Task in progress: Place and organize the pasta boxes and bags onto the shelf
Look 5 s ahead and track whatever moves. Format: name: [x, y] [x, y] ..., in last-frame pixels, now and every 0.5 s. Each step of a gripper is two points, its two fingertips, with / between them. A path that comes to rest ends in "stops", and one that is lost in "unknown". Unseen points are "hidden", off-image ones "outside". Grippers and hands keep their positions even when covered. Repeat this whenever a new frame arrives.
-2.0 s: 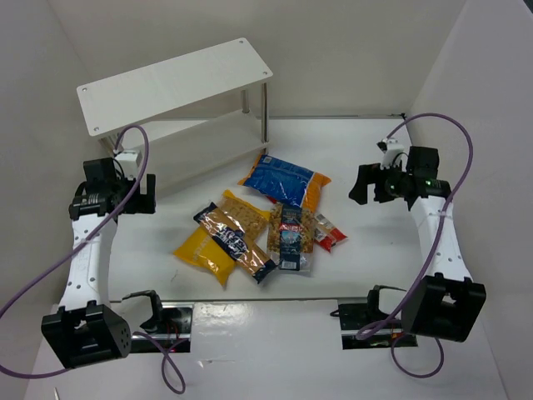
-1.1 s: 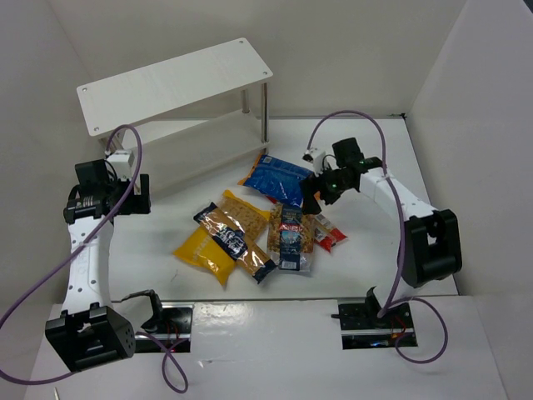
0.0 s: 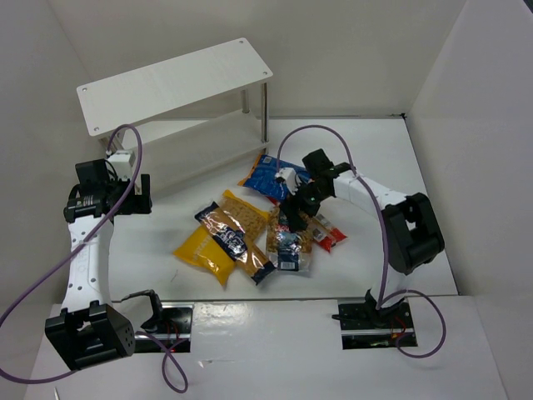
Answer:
clear pasta bag with dark blue label: [289, 238] [286, 236] [287, 223] [287, 220] [287, 220] [287, 220] [283, 220] [279, 216] stops
robot's left gripper: [120, 203]/[151, 203] [121, 203]/[151, 203] [132, 205]/[161, 207] [144, 205]/[171, 210] [141, 203]/[169, 207] [141, 203]/[168, 207] [139, 203]/[167, 207] [141, 204]/[168, 208] stops
robot's right gripper: [290, 231]/[300, 211] [289, 226]/[292, 220] [279, 161]/[279, 161] [288, 221]/[302, 201] [292, 218]/[308, 203] [292, 218]/[307, 205] [286, 222]/[296, 214] [278, 203]/[282, 198] [263, 209]/[270, 195] [284, 208]/[299, 193] [285, 219]/[299, 205]

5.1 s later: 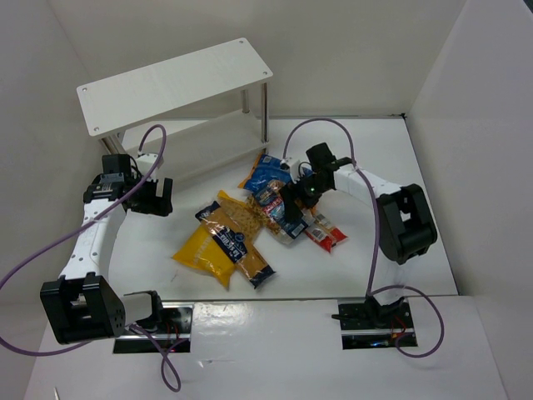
clear pasta bag with dark blue label: [279, 212] [270, 214] [263, 214] [259, 216] [256, 216] [254, 217] [252, 218] [252, 221] stops
dark blue spaghetti pack: [235, 244] [231, 247] [227, 251] stops
yellow pasta bag: [219, 239] [215, 243] [211, 247] stops
robot's left gripper: [145, 204]/[171, 209] [146, 204]/[171, 209] [153, 206]/[163, 208] [172, 202]/[193, 211] [203, 201]/[214, 211] [212, 210]/[219, 217] [220, 210]/[222, 217] [228, 218]/[229, 223] [239, 216]/[238, 222] [248, 226]/[247, 229] [249, 225]/[248, 230]
robot's right gripper: [285, 220]/[298, 206] [271, 223]/[276, 216] [268, 219]/[272, 211] [264, 221]/[267, 214] [261, 217]/[263, 209] [258, 213]/[260, 206] [255, 211]/[255, 204] [253, 212]/[253, 206] [252, 212]/[251, 206] [253, 213]/[253, 207] [286, 188]/[295, 172]

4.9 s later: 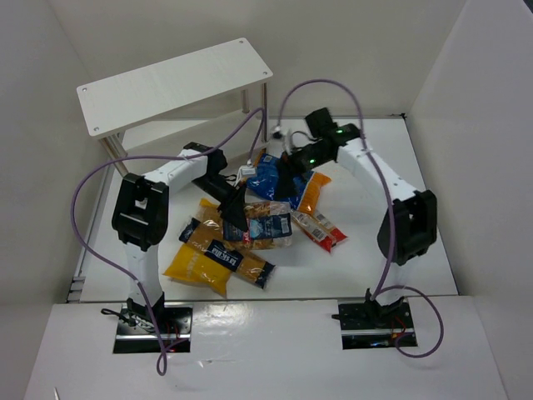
clear pasta bag with dark blue label: [256, 225] [253, 205] [232, 169] [213, 179] [214, 195] [218, 192] [216, 189] [214, 190] [211, 195] stops
robot's left gripper: [249, 225]/[248, 230] [245, 205]/[248, 211] [225, 157]/[233, 165] [217, 162]/[224, 168] [215, 183]/[223, 189] [218, 185]/[231, 196] [212, 187]/[228, 200] [213, 189]/[220, 194] [210, 180]/[214, 183] [199, 174]/[220, 194] [199, 188]/[215, 210]
robot's right gripper: [274, 198]/[280, 181] [326, 190]/[342, 178] [329, 189]/[348, 177] [328, 190]/[346, 180] [327, 190]/[345, 180] [327, 190]/[345, 180] stops

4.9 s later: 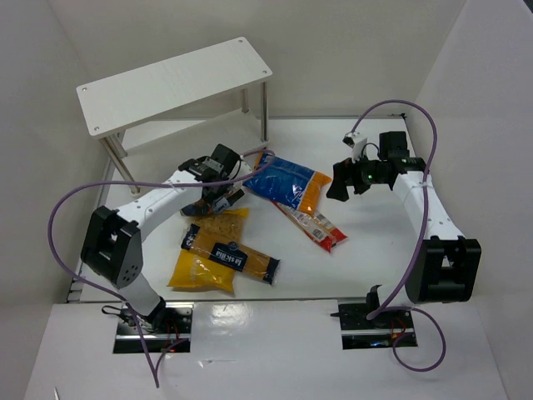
clear pasta bag with dark blue label: [212, 198] [211, 194] [210, 191] [209, 188] [206, 184] [204, 182] [205, 178] [226, 190] [212, 162] [214, 120] [181, 81]
robot's left gripper: [199, 185]/[216, 207] [204, 196]/[209, 203] [210, 175]/[217, 183] [198, 159]/[219, 179] [187, 180]/[207, 199] [184, 178]/[204, 195] [197, 186]/[198, 186] [220, 194]/[220, 195] [205, 168]/[205, 168] [205, 127]/[205, 127] [168, 88]/[168, 88]

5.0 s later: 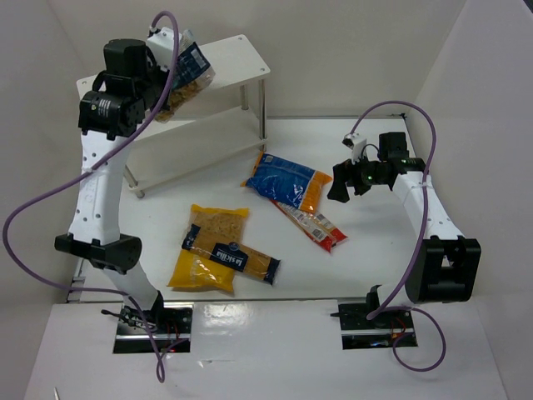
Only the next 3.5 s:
clear pasta bag with dark blue label: [177, 78] [156, 77] [142, 77] [126, 78] [116, 79] stops
robot's left gripper: [166, 88]/[166, 88] [143, 80]/[143, 80] [134, 77]/[134, 77] [116, 72]/[129, 73] [114, 75]/[150, 81] [144, 84]/[176, 103] [172, 192]/[194, 205] [146, 198]/[173, 204]
robot's right gripper: [328, 196]/[347, 184] [329, 198]/[348, 187] [329, 198]/[348, 187] [329, 199]/[348, 187] [329, 201]/[348, 189] [337, 197]/[359, 186] [352, 198]/[379, 191] [363, 193]/[392, 189]

